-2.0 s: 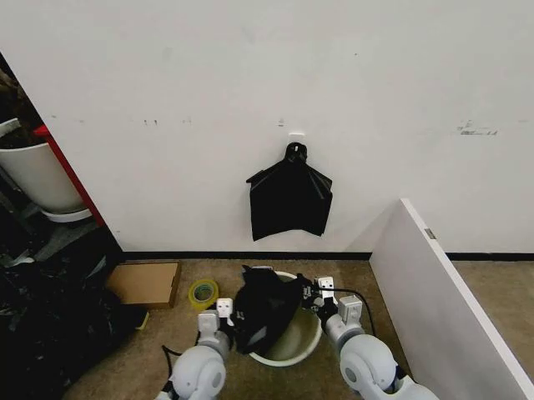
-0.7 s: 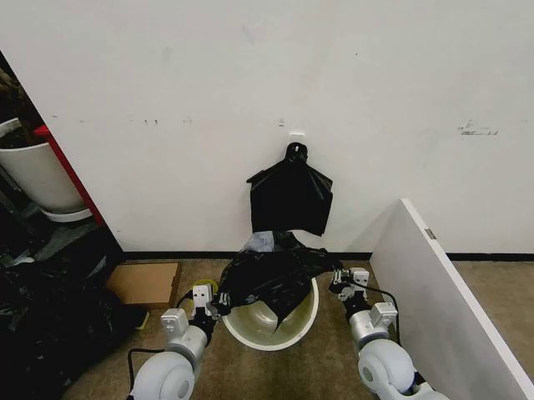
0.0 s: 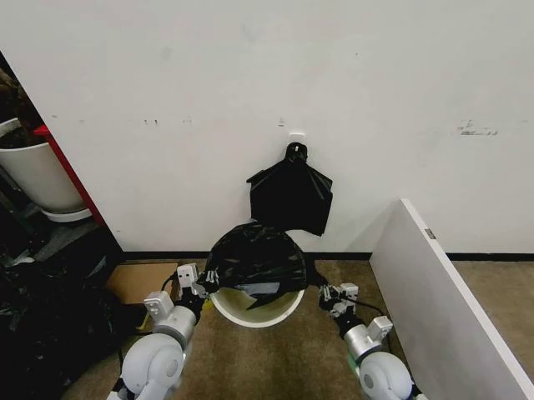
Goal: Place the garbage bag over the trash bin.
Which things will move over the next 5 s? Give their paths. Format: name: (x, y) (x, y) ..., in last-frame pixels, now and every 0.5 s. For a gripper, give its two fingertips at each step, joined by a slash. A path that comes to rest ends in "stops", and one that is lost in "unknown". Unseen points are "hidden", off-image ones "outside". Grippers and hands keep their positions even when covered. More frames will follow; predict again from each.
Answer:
black garbage bag: (260, 262) (255, 255) (257, 254) (252, 253) (251, 252) (253, 254) (254, 254) (254, 254) stops
white trash bin: (258, 279) (255, 264) (257, 260) (252, 258) (251, 257) (253, 257) (254, 257) (254, 257) stops
robot's left gripper: (217, 259)/(217, 259) (214, 248)/(214, 248) (217, 249)/(217, 248) (212, 250)/(213, 250) (212, 250)/(212, 250) (214, 250)/(214, 250) (213, 251)/(214, 251) (213, 252)/(213, 252) (215, 252)/(215, 252) stops
robot's right gripper: (317, 272)/(317, 272) (303, 278)/(303, 278) (325, 274)/(317, 275) (321, 280)/(293, 294) (297, 289)/(271, 316) (285, 294)/(273, 306) (276, 309)/(276, 309) (283, 301)/(279, 304) (278, 302)/(262, 323) (276, 299)/(269, 308) (269, 310)/(269, 310)

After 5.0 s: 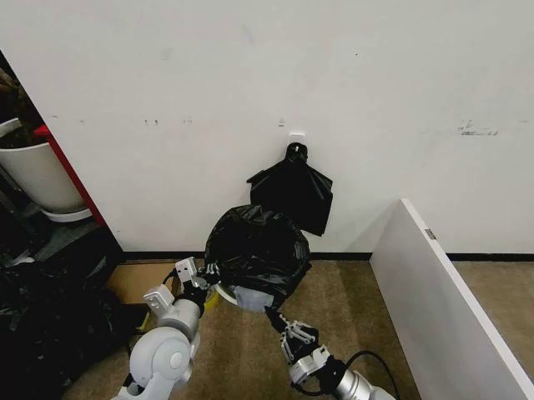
black garbage bag: (258, 256) (264, 259) (264, 258) (264, 258) (267, 264) (270, 271) (272, 278) (277, 285) (281, 292) (281, 289) (293, 296)
white trash bin: (258, 259) (264, 252) (264, 256) (264, 259) (267, 265) (270, 270) (272, 276) (277, 282) (283, 288) (282, 286) (293, 294)
robot's left gripper: (217, 253)/(218, 253) (222, 251)/(223, 251) (229, 258)/(229, 258) (221, 253)/(221, 253) (215, 256)/(215, 256) (221, 250)/(222, 250) (231, 259)/(231, 259) (234, 259)/(234, 259) (242, 258)/(242, 258) (240, 261)/(240, 261) (251, 270)/(251, 271)
robot's right gripper: (269, 310)/(269, 310) (256, 338)/(256, 338) (295, 305)/(295, 305) (316, 299)/(310, 305) (350, 277)/(321, 281) (277, 292)/(268, 292) (283, 281)/(283, 281) (283, 280)/(283, 280) (274, 284)/(274, 284) (293, 286)/(292, 286) (290, 277)/(290, 277)

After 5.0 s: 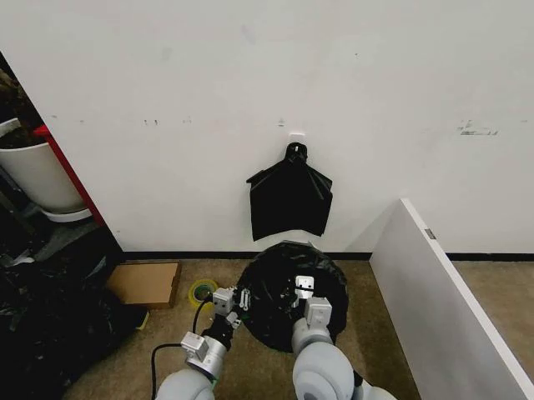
black garbage bag: (293, 296) (294, 302) (294, 309) (290, 304) (284, 297) (282, 295) (286, 297) (290, 296) (293, 292) (293, 293) (284, 285)
white trash bin: (293, 294) (294, 298) (294, 301) (290, 298) (284, 293) (282, 290) (286, 290) (290, 288) (293, 283) (293, 285) (284, 280)
robot's left gripper: (251, 270)/(251, 271) (255, 274)/(255, 274) (255, 280)/(255, 280) (243, 270)/(243, 270) (239, 269)/(240, 269) (236, 264)/(236, 264) (244, 267)/(244, 267) (248, 265)/(248, 265) (250, 262)/(251, 262) (248, 263)/(248, 263) (239, 256)/(239, 256)
robot's right gripper: (290, 277)/(290, 277) (296, 269)/(296, 269) (304, 264)/(304, 264) (291, 278)/(291, 278) (285, 276)/(285, 276) (260, 269)/(260, 269) (268, 284)/(268, 284) (275, 276)/(274, 276) (279, 278)/(279, 278) (290, 275)/(290, 275) (278, 279)/(266, 281)

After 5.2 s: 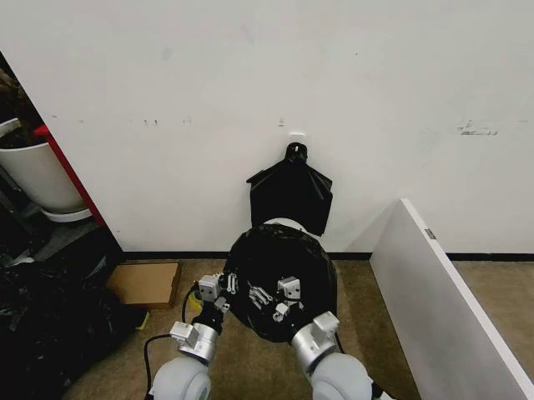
black garbage bag: (280, 282) (273, 277) (252, 272) (241, 268) (238, 264) (240, 264) (244, 264) (246, 261) (249, 263) (251, 268) (249, 269)
white trash bin: (280, 278) (273, 276) (256, 273) (249, 270) (250, 267) (250, 267) (252, 266) (253, 263) (254, 264) (254, 267) (251, 268)
robot's left gripper: (236, 255)/(236, 255) (232, 259)/(233, 259) (217, 275)/(217, 275) (209, 270)/(210, 270) (211, 270)/(211, 270) (212, 271)/(212, 270) (213, 270)/(213, 270) (217, 267)/(217, 267) (219, 267)/(220, 267) (217, 265)/(217, 265) (214, 265)/(214, 265)
robot's right gripper: (267, 266)/(248, 272) (273, 238)/(242, 265) (328, 229)/(293, 232) (298, 250)/(276, 252) (287, 272)/(266, 291) (283, 271)/(273, 278) (284, 273)/(283, 273) (284, 284)/(284, 284) (293, 282)/(286, 286) (312, 290)/(292, 298) (300, 289)/(286, 310)

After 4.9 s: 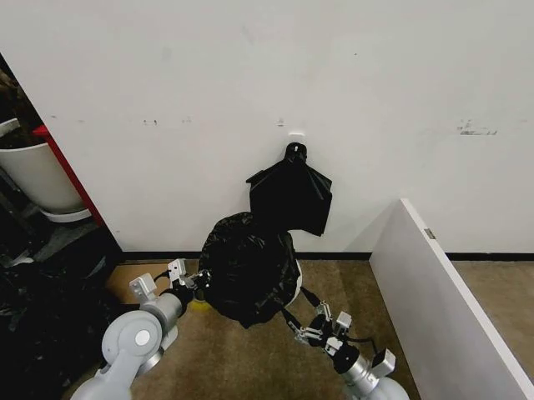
black garbage bag: (249, 268) (251, 271) (238, 280) (233, 288) (241, 294) (254, 305) (257, 309) stops
white trash bin: (251, 267) (251, 269) (243, 275) (241, 278) (247, 285) (255, 301) (257, 309) (255, 310) stops
robot's left gripper: (215, 265)/(215, 265) (215, 264)/(215, 264) (205, 255)/(205, 255) (195, 260)/(195, 260) (206, 263)/(206, 263) (217, 275)/(217, 275) (217, 300)/(217, 299) (219, 303)/(220, 303) (211, 304)/(226, 298) (170, 246)/(206, 246) (157, 231)/(204, 231)
robot's right gripper: (301, 288)/(283, 305) (314, 288)/(299, 311) (343, 246)/(325, 262) (311, 255)/(290, 272) (329, 244)/(303, 247) (335, 238)/(305, 244) (332, 242)/(302, 248) (329, 245)/(300, 251) (328, 246)/(299, 251) (342, 238)/(310, 248) (363, 227)/(325, 232)

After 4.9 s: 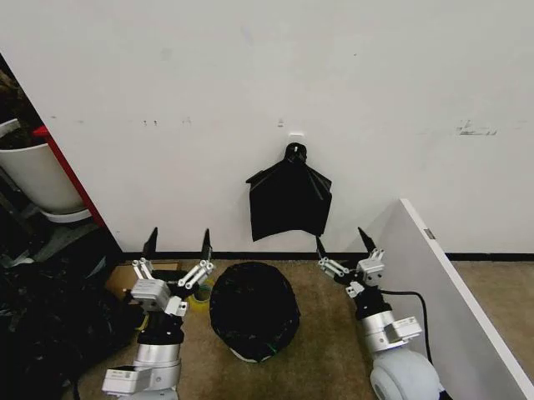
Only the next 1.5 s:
robot's left gripper: (157, 230)/(204, 231) (168, 248)/(208, 247) (164, 242)/(201, 239) (167, 243)/(204, 240)
robot's right gripper: (358, 229)/(321, 236) (397, 225)/(358, 232) (396, 231)/(359, 236) (394, 231)/(356, 237)

